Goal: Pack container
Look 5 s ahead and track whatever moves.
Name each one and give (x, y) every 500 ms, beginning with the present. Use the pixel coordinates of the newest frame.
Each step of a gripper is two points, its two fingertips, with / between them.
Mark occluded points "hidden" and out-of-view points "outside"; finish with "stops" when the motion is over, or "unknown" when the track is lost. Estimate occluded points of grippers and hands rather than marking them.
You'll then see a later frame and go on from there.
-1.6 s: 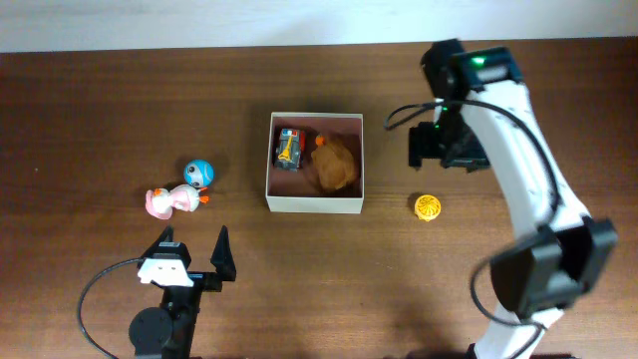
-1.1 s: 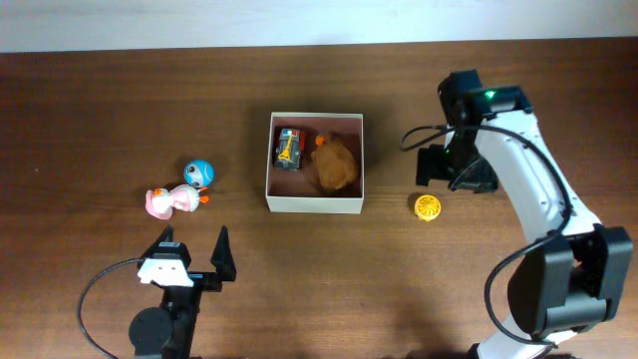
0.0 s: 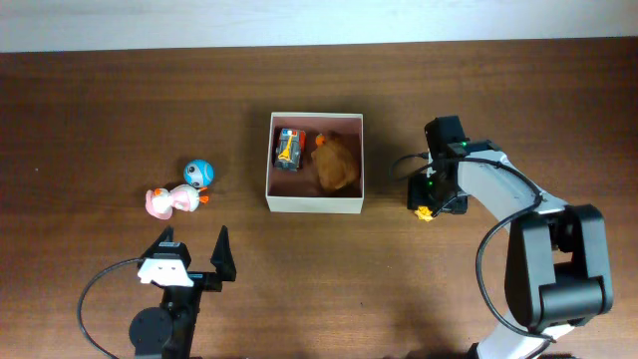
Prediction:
yellow lattice ball: (426, 207) (420, 191) (414, 174) (383, 158) (315, 143) stops
robot's left gripper: (172, 228)/(223, 229) (172, 228)/(223, 229) (172, 228)/(223, 229) (172, 228)/(223, 229) (172, 228)/(223, 229) (172, 228)/(223, 229) (172, 228)/(223, 229) (172, 228)/(223, 229) (172, 228)/(223, 228) (198, 222)/(247, 238) (182, 146)/(235, 157)
robot's right gripper: (414, 204)/(442, 207) (418, 205)/(436, 207) (416, 200)/(434, 201) (366, 140)/(385, 138) (306, 136)/(323, 130) (289, 141)/(325, 129) (300, 118)/(343, 107) (462, 69)/(507, 92) (525, 100)/(563, 135) (525, 105)/(560, 141) (525, 105)/(560, 141)

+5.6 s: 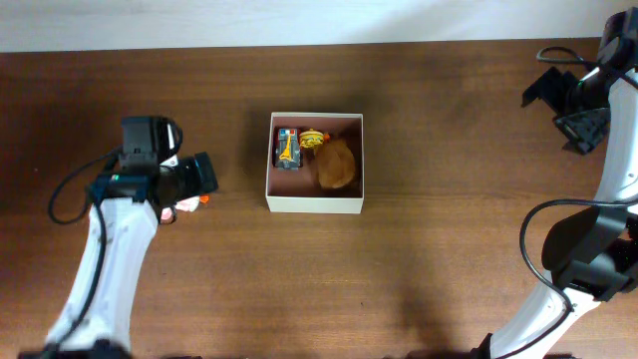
pink and white toy duck: (175, 200) (175, 200) (173, 193) (168, 178) (216, 165) (289, 166) (302, 175) (301, 183) stops
blue ball: hidden (198, 174) (209, 164) (230, 143) (269, 115) hidden (337, 110) (352, 110) hidden (323, 115) (329, 115)
robot's left gripper: (158, 190)/(207, 175) (161, 211)/(202, 196) (182, 203)/(183, 202) (174, 173)/(175, 173) (209, 161)/(210, 160) (295, 160)/(297, 160) (302, 172)/(303, 172) (282, 169)/(328, 179) (297, 81)/(347, 88) (309, 78)/(355, 87) (252, 92)/(301, 100)

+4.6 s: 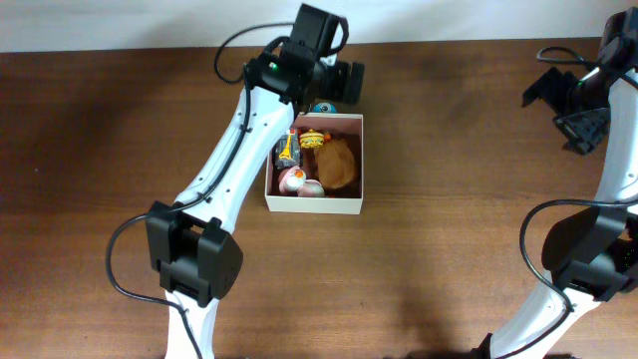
yellow lattice ball: (312, 139) (312, 139) (312, 139) (316, 139) (360, 144) (382, 147) (392, 149) (401, 150) (403, 151) stops
pink and white toy duck: (301, 183) (301, 183) (301, 183) (305, 183) (347, 188) (366, 191) (375, 192) (383, 193) stops
blue ball: (323, 115) (330, 115) (329, 115) (330, 115) (346, 118) (362, 119) (359, 122) (352, 126) (350, 125) hidden hidden
white open box: (315, 163) (315, 163) (315, 163) (319, 163) (364, 168) (386, 171) (396, 173) (404, 175) stops
grey toy truck: (287, 148) (287, 148) (287, 148) (292, 148) (335, 152) (356, 153) (366, 154) (376, 154) stops
brown plush toy: (335, 163) (335, 163) (335, 163) (339, 163) (383, 169) (404, 174) (414, 176) (422, 178) stops
robot's left gripper: (309, 68)/(356, 77) (238, 96)/(287, 101) (200, 139)/(247, 137) (225, 159)/(268, 156) (277, 153)/(318, 155) (297, 149)/(337, 151) (317, 151)/(357, 157) (326, 119)/(366, 129) (327, 113)/(366, 125) (331, 108)/(369, 120) (344, 114)/(365, 121)

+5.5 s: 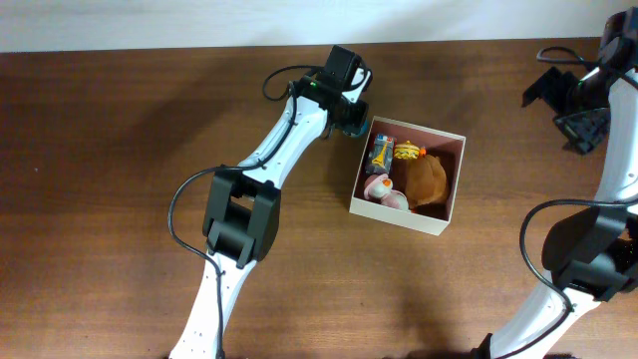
blue ball: (354, 124) (339, 123) (342, 126) (353, 132) (357, 134) (360, 135) (351, 132) (354, 131) (354, 129) (354, 129) (345, 118)
robot's left gripper: (351, 118)/(357, 120) (340, 108)/(342, 109) (330, 82)/(349, 88) (323, 110)/(346, 117) (331, 111)/(357, 119) (332, 108)/(361, 118) (343, 115)/(371, 124) (340, 118)/(367, 128) (347, 126)/(365, 132) (354, 127)/(359, 129) (346, 112)/(351, 114)

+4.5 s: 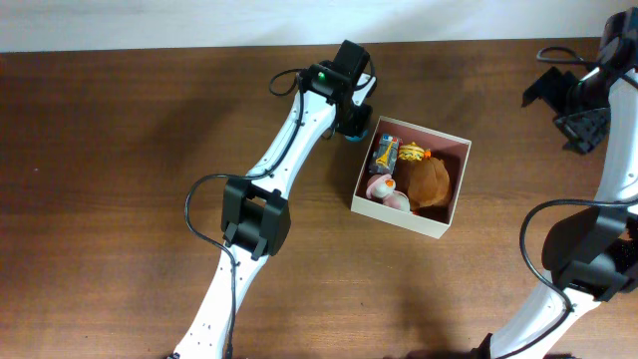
blue ball: (354, 129) (345, 117) (359, 134) hidden (324, 58) (271, 57) (248, 72) (227, 102) (237, 110) (268, 106) (278, 105)
robot's left gripper: (354, 127)/(359, 129) (345, 112)/(350, 114) (352, 133)/(357, 136) (394, 142)/(395, 143) (393, 154)/(404, 163) (388, 138)/(409, 157) (376, 129)/(397, 146) (319, 92)/(349, 105) (207, 65)/(244, 66) (242, 88)/(275, 91) (270, 93)/(302, 99)

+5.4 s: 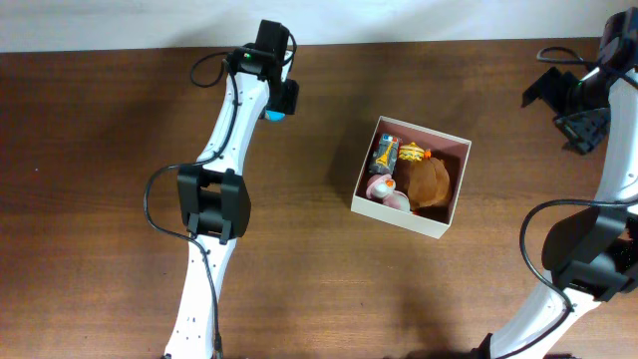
blue ball: (274, 108) (273, 116) (274, 120) (301, 122) (357, 139) (387, 163) (399, 180) (411, 201) stops
robot's left gripper: (266, 101)/(291, 106) (273, 112)/(280, 113) (268, 121)/(277, 123) (300, 117)/(310, 120) (364, 129)/(374, 135) (395, 155)/(409, 166) (391, 147)/(417, 167) (392, 141)/(416, 160) (379, 149)/(388, 155) (380, 155)/(385, 159) (374, 154)/(379, 157)

